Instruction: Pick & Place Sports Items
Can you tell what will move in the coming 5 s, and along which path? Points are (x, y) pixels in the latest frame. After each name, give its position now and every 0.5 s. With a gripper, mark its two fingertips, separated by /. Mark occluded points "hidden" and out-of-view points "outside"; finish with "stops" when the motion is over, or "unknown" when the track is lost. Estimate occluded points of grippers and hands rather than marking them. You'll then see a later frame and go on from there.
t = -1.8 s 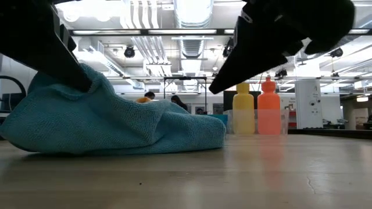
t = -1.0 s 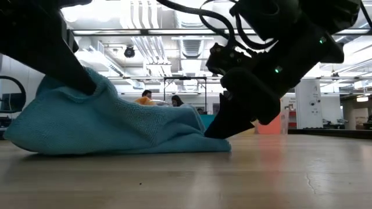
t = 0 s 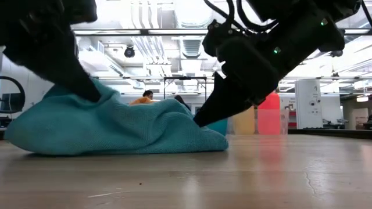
teal microfiber towel: (112, 124) (113, 124) (115, 124) (115, 124) (115, 125) (117, 126) (115, 128) (100, 131) stops
robot's left gripper: (100, 99)/(100, 99) (105, 86)/(105, 86) (108, 97)/(108, 97) (108, 99)/(108, 99) (107, 100)/(107, 100) (112, 104)/(112, 104) (100, 117)/(100, 117) (84, 121)/(87, 120) (83, 122)/(86, 121) (86, 118)/(94, 115) (93, 95)/(109, 83)
robot's right gripper: (191, 128)/(191, 128) (187, 121)/(187, 121) (170, 101)/(170, 101) (141, 104)/(141, 104) (146, 108)/(146, 108) (145, 96)/(145, 96) (149, 93)/(149, 93) (149, 93)/(149, 93) (150, 94)/(150, 94) (152, 97)/(152, 97) (153, 98)/(153, 98)

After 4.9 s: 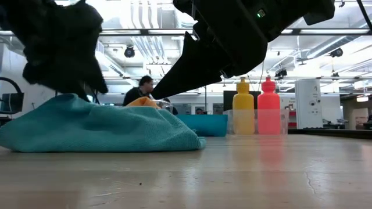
teal microfiber towel: (98, 129) (98, 129) (106, 133) (109, 134) stops
robot's left gripper: (90, 104)/(106, 94) (100, 64)/(114, 43) (98, 55)/(107, 32) (95, 54)/(102, 30) (71, 32)/outside (40, 17)/outside (13, 5)/outside outside outside outside outside
robot's right gripper: (153, 98)/(153, 98) (135, 89)/(135, 89) (146, 129)/(146, 129) (163, 113)/(163, 113) (148, 62)/(148, 62) (76, 35)/(76, 35) outside outside/(2, 44) outside/(27, 86) (5, 108)/(49, 100) (24, 119)/(61, 109)

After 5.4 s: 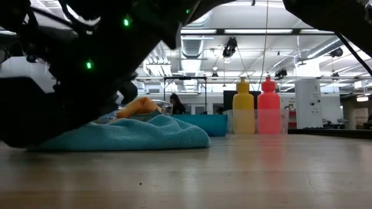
teal microfiber towel: (109, 134) (109, 134) (106, 133) (110, 128) (126, 123) (146, 119) (168, 116) (191, 113) (206, 113) (209, 117) (208, 122)
robot's left gripper: outside outside outside (1, 1)/outside (1, 1)/outside (1, 1)/outside (1, 1)/outside (1, 5)/outside (2, 11)/outside stops
robot's right gripper: (36, 137)/(69, 124) (44, 143)/(63, 136) (43, 134)/(44, 134) (64, 123)/(64, 123) (100, 109)/(100, 109) (150, 89)/(150, 89) (195, 82)/(195, 82) (203, 72)/(203, 72) (212, 73)/(212, 73) (203, 90)/(203, 90) (218, 113)/(218, 113)

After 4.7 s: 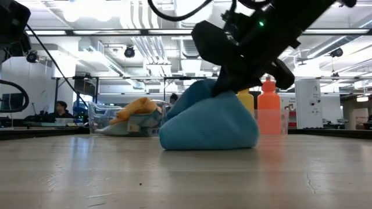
teal microfiber towel: (208, 120) (207, 123) (207, 126) (206, 129) (206, 129) (206, 129) (207, 129) (209, 130) (210, 129) (208, 114) (161, 82)
robot's left gripper: (2, 12)/outside (3, 11)/outside (3, 11)/outside (2, 12)/outside outside (139, 54)/(120, 43) (202, 88)/(209, 96) (212, 126)/(223, 146) (212, 133)/(221, 147) (215, 111)/(215, 112) (155, 40)/(156, 40)
robot's right gripper: (214, 96)/(214, 96) (217, 121)/(217, 121) (210, 122)/(214, 123) (225, 105)/(242, 103) (225, 58)/(237, 59) outside/(271, 8) outside/(281, 6) outside outside outside outside

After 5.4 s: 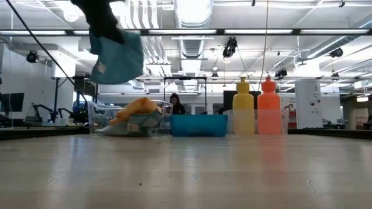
teal microfiber towel: (116, 56) (115, 96) (133, 105) (136, 109) (136, 109) (136, 106) (136, 105) stops
robot's left gripper: (124, 42)/(124, 42) (121, 83)/(121, 83) (148, 103)/(149, 103) (151, 112)/(153, 113) (150, 114)/(153, 115) (150, 105)/(152, 106) (151, 104)/(153, 105) (153, 104)/(156, 105) (151, 94)/(162, 98) (134, 34)/(143, 29) (117, 2)/outside
robot's right gripper: outside (271, 11)/(271, 7) (268, 18)/(269, 13) (273, 30)/(273, 23) (276, 36)/(276, 28) (276, 35)/(276, 28) (278, 34)/(277, 27) (279, 38)/(278, 30) (281, 44)/(280, 36) (285, 42)/(283, 34) (294, 39)/(289, 31)

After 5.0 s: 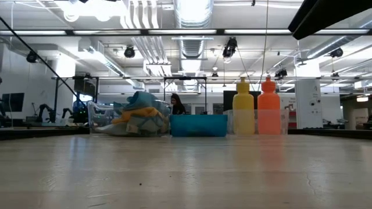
robot's left gripper: (117, 2)/outside outside outside outside (74, 2)/(73, 1) (75, 8)/(74, 7) (87, 47)/(86, 46) stops
robot's right gripper: (294, 39)/(289, 31) (297, 10)/(292, 10) outside outside outside outside (306, 20)/(305, 21) (304, 22)/(303, 23) stops

